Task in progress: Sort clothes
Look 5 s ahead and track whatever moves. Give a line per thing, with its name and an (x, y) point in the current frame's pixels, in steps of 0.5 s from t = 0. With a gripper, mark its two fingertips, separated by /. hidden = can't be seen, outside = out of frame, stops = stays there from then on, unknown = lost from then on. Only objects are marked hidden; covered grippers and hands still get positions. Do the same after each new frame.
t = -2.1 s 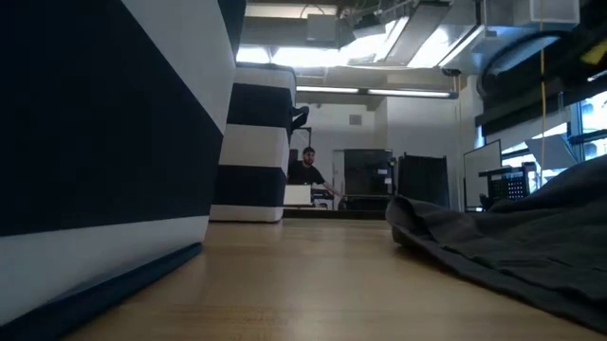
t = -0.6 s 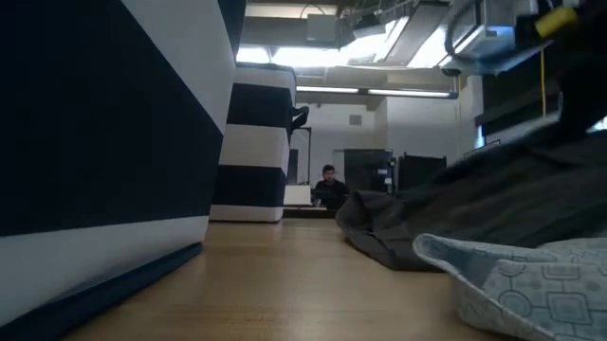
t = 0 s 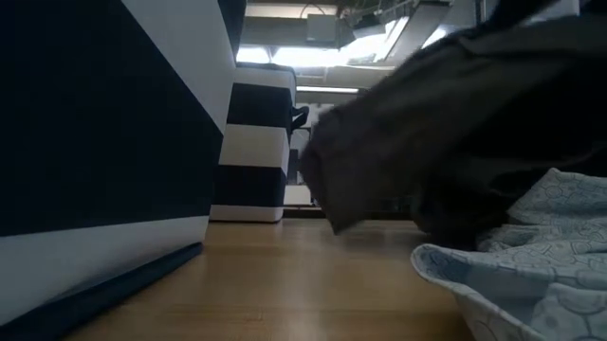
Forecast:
dark gray garment: (469, 128) (432, 95) (351, 45) hidden hidden hidden hidden hidden hidden hidden hidden
robot's left gripper: (149, 16)/(149, 16) (149, 16)/(149, 16) (148, 13)/(148, 13) (146, 8)/(146, 8) (146, 8)/(146, 8) (146, 9)/(146, 9) (146, 9)/(146, 9) (146, 9)/(146, 9) (146, 9)/(146, 9) (148, 10)/(148, 10) outside
robot's right gripper: (484, 48)/(484, 48) outside outside outside outside outside outside outside outside outside outside

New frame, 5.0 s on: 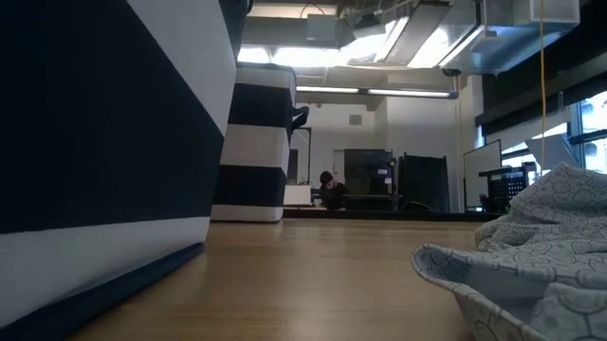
robot's right gripper: outside (447, 111)/(461, 103) (446, 147)/(458, 140) (445, 149)/(456, 142) (443, 147)/(454, 139) (441, 143)/(453, 135) (441, 143)/(453, 135) (441, 152)/(452, 150) (523, 141)/(498, 157) outside/(564, 152) (558, 123)/(521, 150)

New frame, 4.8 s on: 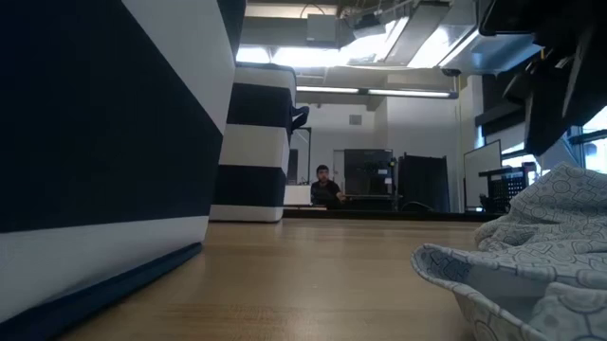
light patterned garment: (539, 261) (539, 261) (539, 261) (539, 261) (527, 258) (503, 256) (498, 234) (498, 201) (469, 93) hidden hidden
robot's right gripper: (573, 123)/(533, 151) outside/(549, 159) outside outside outside outside/(579, 256) (571, 256)/(565, 251) (521, 177)/(516, 173) (445, 19)/(443, 18) outside outside

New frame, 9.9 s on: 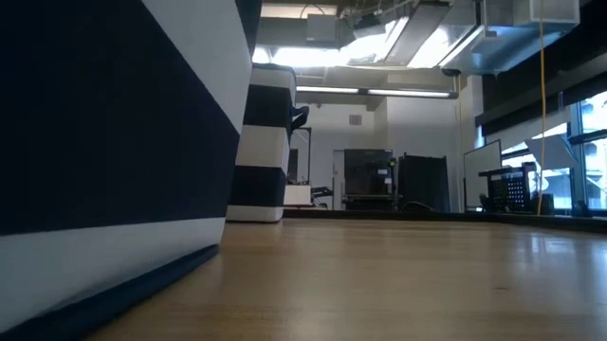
navy and white striped bin: (117, 150) (117, 150) (117, 150) (117, 150) (118, 149) (123, 125) (125, 140) (130, 138) (131, 136) (131, 139) (128, 149)
robot's left gripper: outside outside outside (197, 25)/(197, 25) (200, 18)/(200, 18) (205, 32)/(205, 32) (203, 37)/(203, 37) (198, 0)/(198, 0) (195, 38)/(195, 38) (191, 62)/(191, 62) (195, 53)/(195, 53)
robot's right gripper: outside outside outside outside/(416, 14) stops

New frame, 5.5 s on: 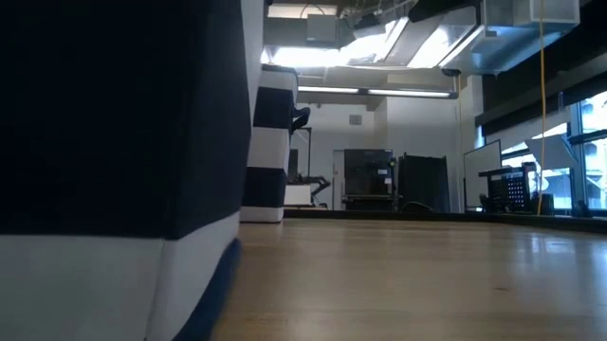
robot's left gripper: (180, 57)/(180, 57) (169, 87)/(169, 87) (170, 94)/(170, 94) (158, 113)/(158, 113) (157, 97)/(157, 97) (156, 99)/(156, 99) (156, 99)/(156, 99) (158, 103)/(158, 103) (147, 82)/(147, 82) stops
robot's right gripper: outside/(413, 18) outside/(413, 19) outside/(413, 19) (426, 3)/(416, 22) (491, 45)/(467, 69) (491, 57)/(466, 81) (494, 96)/(472, 114) stops

